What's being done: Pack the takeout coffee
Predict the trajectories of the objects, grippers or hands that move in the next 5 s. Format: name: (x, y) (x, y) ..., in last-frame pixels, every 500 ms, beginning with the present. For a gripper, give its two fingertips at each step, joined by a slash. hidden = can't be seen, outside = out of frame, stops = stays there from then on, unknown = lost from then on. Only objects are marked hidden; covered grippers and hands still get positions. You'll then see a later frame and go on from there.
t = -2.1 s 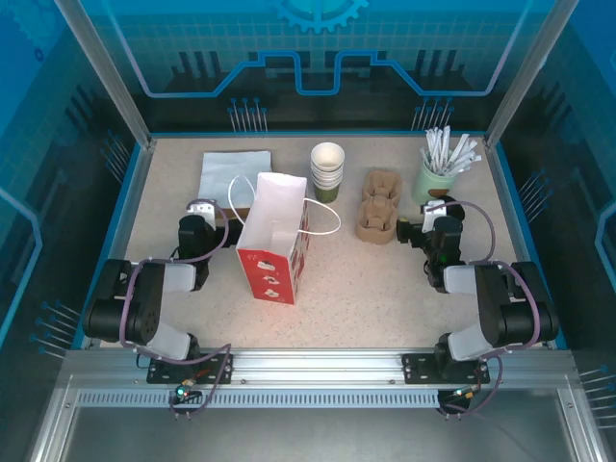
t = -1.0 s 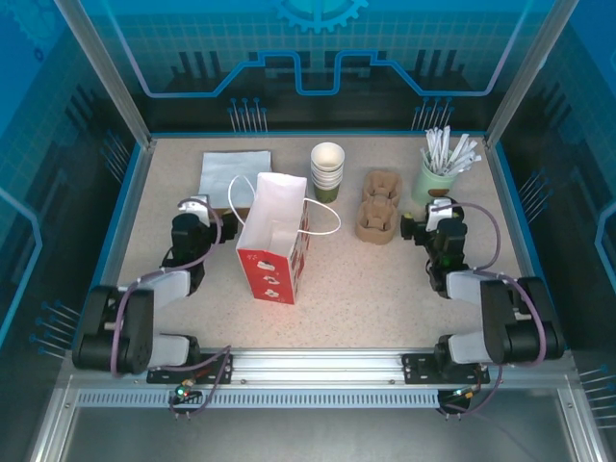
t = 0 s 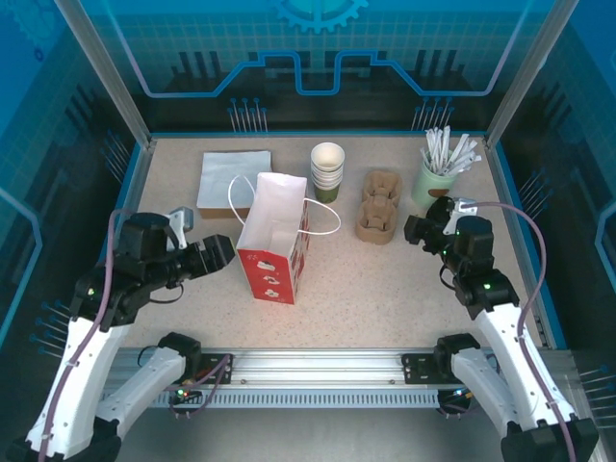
red paper bag with white handles: (273, 238) (273, 238) (274, 231) (276, 210) (280, 183) (284, 165) (285, 160) stops
robot's left gripper: (206, 256)/(231, 247) (227, 234)/(252, 228) (242, 219)/(243, 219) (247, 193)/(247, 193) (245, 168)/(245, 168) (257, 140)/(258, 140) (236, 146)/(262, 136) (227, 213)/(250, 200) (230, 222)/(251, 207) stops
robot's right gripper: (414, 218)/(447, 225) (407, 220)/(442, 226) (409, 220)/(443, 226) (409, 220)/(443, 226) (409, 219)/(443, 225) (405, 218)/(438, 224) (382, 187)/(405, 192) (347, 158)/(362, 164) (341, 156)/(349, 159) (344, 159)/(346, 160) (348, 153)/(350, 153)

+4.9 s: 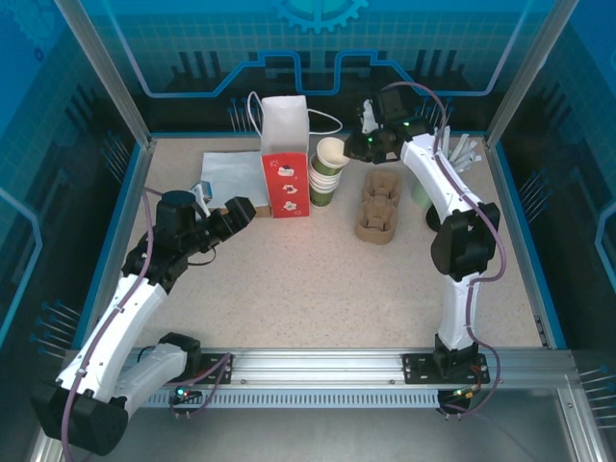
green paper cup: (330, 159) (341, 149) (344, 210) (322, 251) (321, 256) stops
robot's left gripper: (230, 223)/(252, 207) (231, 217)/(253, 202) (245, 222)/(265, 209) (254, 244)/(273, 229) (258, 243)/(277, 228) (264, 242)/(284, 229) (268, 243)/(287, 230) stops
robot's right gripper: (346, 153)/(348, 154) (359, 143)/(361, 143) (361, 200)/(363, 200) (336, 240)/(338, 239) (333, 239)/(343, 237) (413, 210)/(429, 211) (427, 217)/(443, 214) (430, 215)/(445, 213) (431, 212)/(438, 211) stops

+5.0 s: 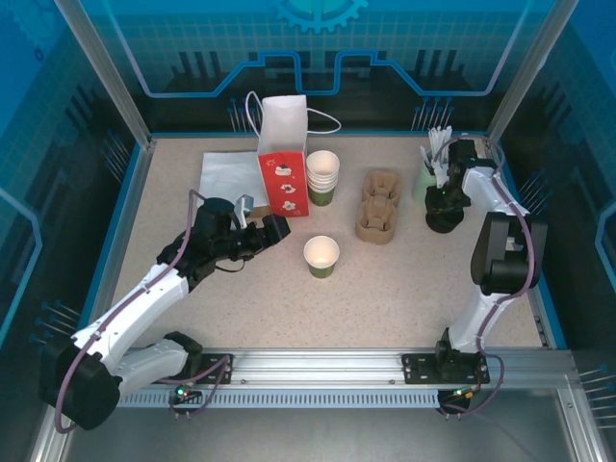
robot's right gripper: (431, 210)/(441, 208) (430, 208)/(438, 207) (429, 207)/(437, 206) (431, 204)/(442, 203) (463, 189)/(480, 192) (474, 203)/(483, 212) (465, 202)/(471, 211) (457, 210)/(463, 216) (455, 210)/(462, 217) (454, 216)/(460, 222) (453, 217)/(458, 222)

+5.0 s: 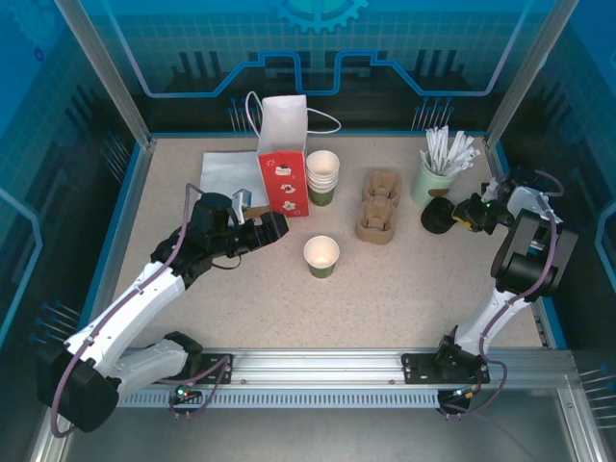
black cup lid: (440, 213) (440, 212) (442, 210) (439, 213) (441, 211) (445, 210) (450, 214) (441, 221) (372, 221) (356, 219) (351, 217)
robot's left gripper: (264, 236)/(287, 225) (264, 236)/(287, 225) (264, 236)/(287, 225) (264, 236)/(287, 225) (264, 236)/(287, 226) (264, 236)/(287, 225) (264, 234)/(287, 224) (300, 220)/(323, 219) (338, 218)/(362, 217) (343, 220)/(357, 219) (343, 222)/(349, 222)
robot's right gripper: (453, 217)/(458, 222) (452, 220)/(455, 223) (453, 217)/(457, 221) (452, 217)/(456, 221) (452, 218)/(455, 221) (456, 219)/(459, 221) (458, 219)/(460, 221) (427, 221)/(429, 222) (369, 222)/(371, 223) (364, 221)/(367, 221) (361, 211)/(373, 216)

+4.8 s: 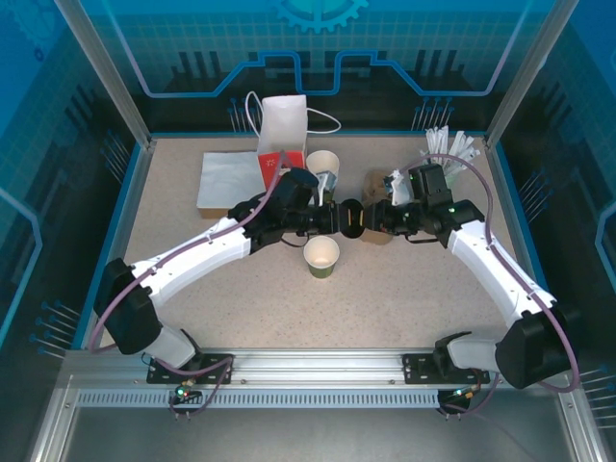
black cup lid: (351, 218) (351, 216) (351, 214) (348, 216) (346, 212) (341, 208) (336, 205) (332, 202) stops
robot's left gripper: (344, 220)/(349, 219) (339, 218)/(345, 221) (340, 214)/(346, 218) (343, 214)/(348, 218) (319, 209)/(344, 225) (272, 201)/(298, 196) (305, 211)/(322, 193) (319, 212)/(332, 191) (324, 208)/(332, 190) stops
robot's right gripper: (361, 220)/(367, 222) (376, 191)/(382, 207) (359, 191)/(359, 210) (354, 196)/(354, 204) (352, 199)/(352, 201) (347, 207)/(348, 206) (335, 218)/(336, 215) (332, 220)/(333, 217) stops

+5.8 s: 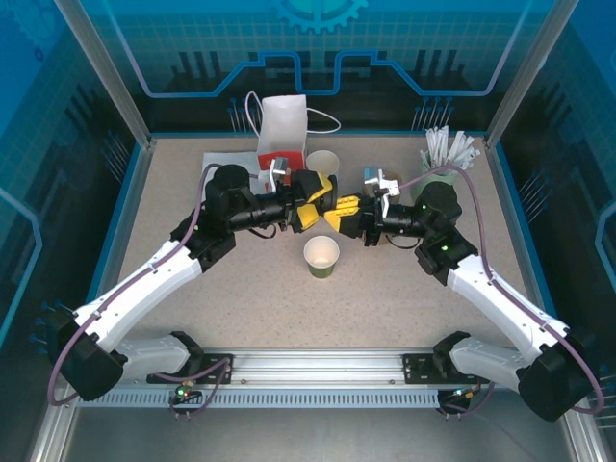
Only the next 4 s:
black cup lid: (328, 196) (319, 207) (310, 224) (312, 241) (320, 249) (321, 252) stops
robot's left gripper: (325, 208)/(331, 187) (318, 215)/(329, 196) (290, 226)/(312, 215) (299, 240)/(328, 242) (305, 244)/(333, 250) (305, 246)/(334, 252) (306, 247)/(336, 253) (304, 244)/(339, 251) (290, 232)/(325, 233)
robot's right gripper: (327, 215)/(328, 211) (326, 224)/(327, 212) (341, 225)/(351, 203) (376, 221)/(405, 218) (390, 229)/(424, 230) (390, 229)/(424, 230) (390, 229)/(423, 230) (384, 232)/(416, 233) (363, 234)/(390, 231)

